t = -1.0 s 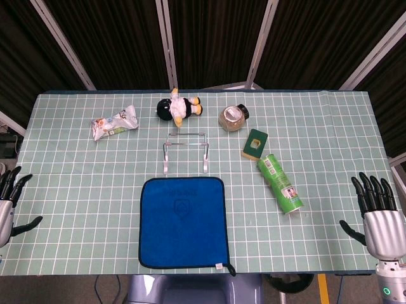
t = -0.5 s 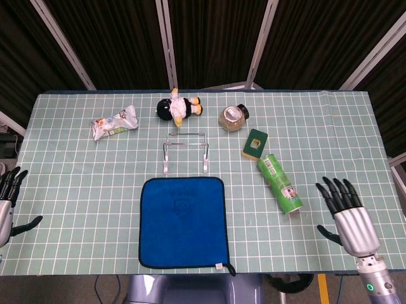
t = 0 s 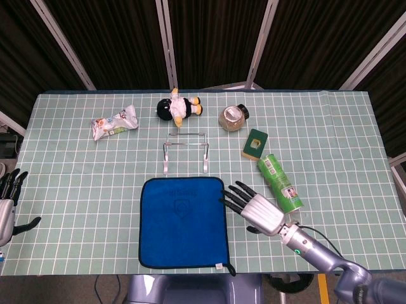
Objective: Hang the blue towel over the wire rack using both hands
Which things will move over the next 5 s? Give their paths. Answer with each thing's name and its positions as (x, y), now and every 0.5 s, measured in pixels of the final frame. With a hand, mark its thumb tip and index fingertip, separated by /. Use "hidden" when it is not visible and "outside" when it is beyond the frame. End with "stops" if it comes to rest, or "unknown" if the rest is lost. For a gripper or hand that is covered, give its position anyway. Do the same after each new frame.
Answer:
left robot hand: (41, 218)/(27, 172) (42, 218)/(29, 172) (42, 218)/(30, 173) (42, 219)/(30, 173) (43, 219)/(31, 173) (50, 218)/(42, 172) (88, 217)/(93, 183) (120, 219)/(133, 198) (134, 222)/(147, 206) (144, 226)/(156, 210) (146, 225)/(158, 210)
right robot hand: (247, 229)/(219, 199) (225, 220)/(199, 204) (223, 221)/(199, 208) (218, 220)/(196, 207) (213, 219)/(198, 209) (213, 220)/(205, 212) (212, 220)/(206, 214) (211, 221)/(205, 215) (210, 222)/(202, 216) stops

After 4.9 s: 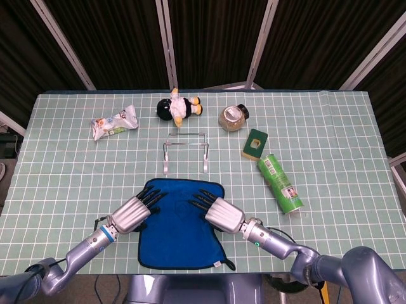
blue towel: (181, 224) (181, 224) (181, 224) (181, 224) (182, 224) (182, 225) (178, 205) (174, 175) (173, 149) (177, 150) (180, 154)
left robot hand: (147, 226)/(159, 210) (142, 223)/(154, 208) (147, 224)/(160, 209) (138, 224)/(152, 209) (145, 222)/(157, 210) (150, 220)/(159, 210) (148, 194)/(156, 184) (144, 159)/(152, 147) (142, 131)/(149, 120) (145, 135)/(150, 125) (145, 142)/(150, 133)
right robot hand: (210, 222)/(202, 216) (210, 222)/(202, 216) (210, 222)/(202, 216) (210, 222)/(202, 216) (210, 222)/(201, 216) (209, 222)/(201, 216) (204, 200)/(196, 192) (202, 166)/(196, 157) (208, 137)/(204, 129) (214, 140)/(210, 132) (219, 146)/(215, 139)

